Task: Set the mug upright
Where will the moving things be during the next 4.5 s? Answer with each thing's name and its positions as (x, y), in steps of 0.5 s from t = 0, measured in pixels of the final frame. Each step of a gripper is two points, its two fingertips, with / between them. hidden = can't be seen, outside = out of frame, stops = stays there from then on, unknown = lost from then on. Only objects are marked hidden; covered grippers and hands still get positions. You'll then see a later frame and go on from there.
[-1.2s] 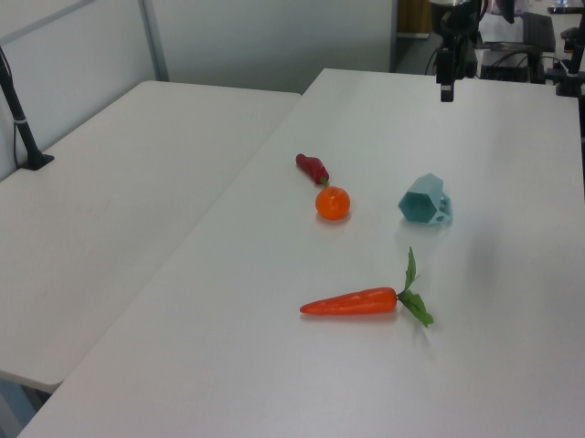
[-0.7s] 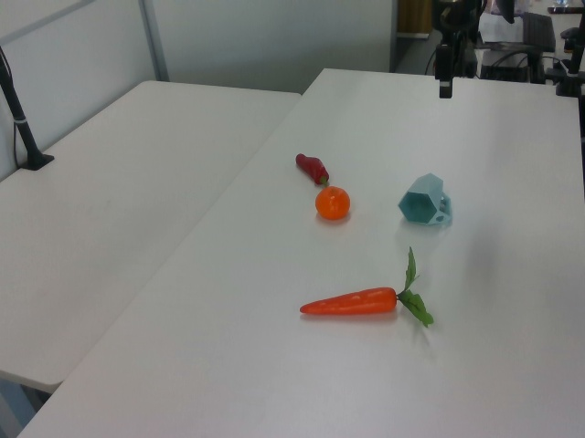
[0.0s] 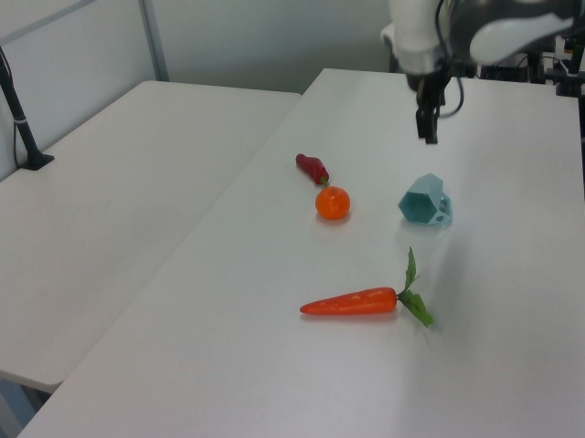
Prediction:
teal hexagonal mug: (425, 201) (425, 201) (425, 201) (425, 187) (419, 172) (404, 191) (405, 202) (408, 206) stops
gripper: (438, 106)/(430, 140) (426, 151)/(418, 190) (424, 180)/(419, 212) (428, 177)/(427, 182) (431, 150)/(430, 154) (404, 185)/(403, 188) (401, 195)/(402, 198) (399, 180)/(402, 201) (408, 115)/(405, 138) (448, 61)/(439, 79)

